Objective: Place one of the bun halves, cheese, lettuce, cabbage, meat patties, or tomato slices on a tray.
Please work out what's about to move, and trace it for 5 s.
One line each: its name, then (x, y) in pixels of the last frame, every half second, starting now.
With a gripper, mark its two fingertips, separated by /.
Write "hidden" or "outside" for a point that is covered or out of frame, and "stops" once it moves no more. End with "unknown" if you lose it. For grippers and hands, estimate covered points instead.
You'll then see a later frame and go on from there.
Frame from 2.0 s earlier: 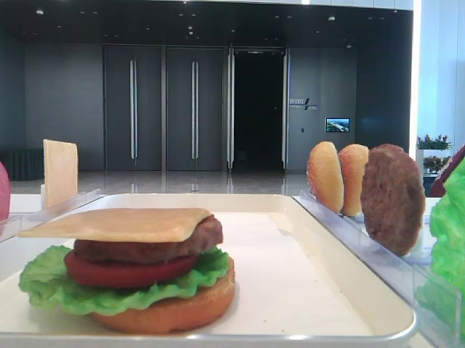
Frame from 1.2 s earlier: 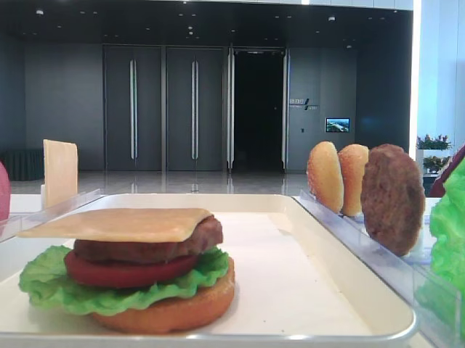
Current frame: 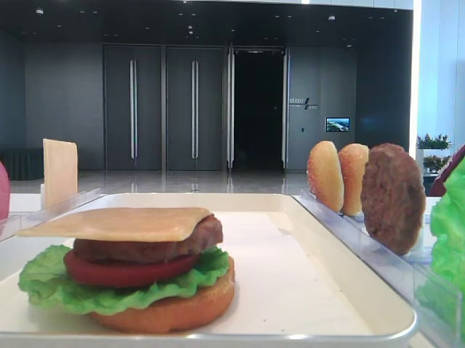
robot's right gripper: outside outside (464, 47)/outside (458, 86)/outside (453, 75)/outside (382, 72)/(416, 75) (331, 75)/(365, 79) (307, 79)/(340, 84) (302, 107)/(334, 112) (298, 124)/(330, 128) (298, 142)/(330, 145)

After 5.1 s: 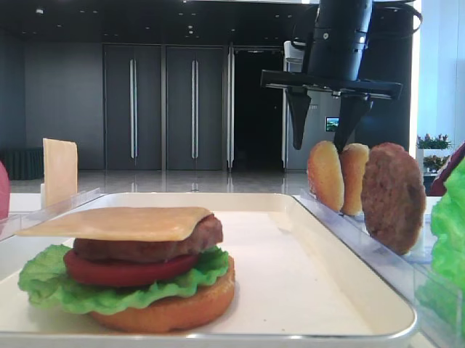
sesame top bun: (325, 178) (326, 178) (326, 178) (327, 169) (323, 144) (314, 111) (307, 77) (321, 37) (334, 5) (268, 11) (200, 30)
robot's right gripper: (299, 146)/(330, 149) (298, 157)/(330, 160) (310, 157)/(329, 158) (310, 155)/(330, 156) (306, 129)/(326, 130) (302, 95)/(320, 98) (291, 53)/(310, 58) outside/(327, 3) outside outside outside

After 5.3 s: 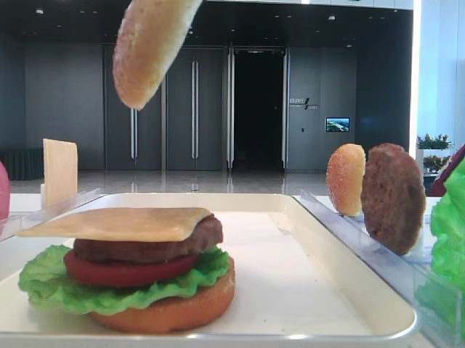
sesame top bun: (156, 42) (146, 94) (107, 108) (96, 135) (110, 141) (103, 137) (95, 152) (98, 154) (100, 155) (105, 158) (114, 163)
robot's right gripper: outside (140, 31)/(171, 61) (93, 24)/(124, 59) (87, 65)/(118, 95) (97, 69)/(127, 99) (89, 58)/(118, 89) (86, 84)/(115, 114) (88, 85)/(118, 115) (95, 84)/(128, 118) (95, 85)/(133, 124) (100, 92)/(146, 136)

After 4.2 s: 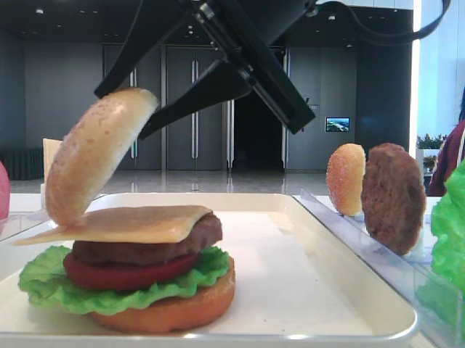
sesame top bun: (100, 155) (109, 160) (118, 166) (127, 171) (139, 189) (144, 195) stops
robot's right gripper: (95, 84)/(130, 120) (96, 86)/(137, 128) (105, 99)/(154, 143) (110, 109)/(173, 161) (139, 136)/(203, 178) (157, 133)/(222, 173) (181, 86)/(244, 125) (223, 65)/(283, 92) (301, 54)/(353, 67) (438, 66)/outside outside

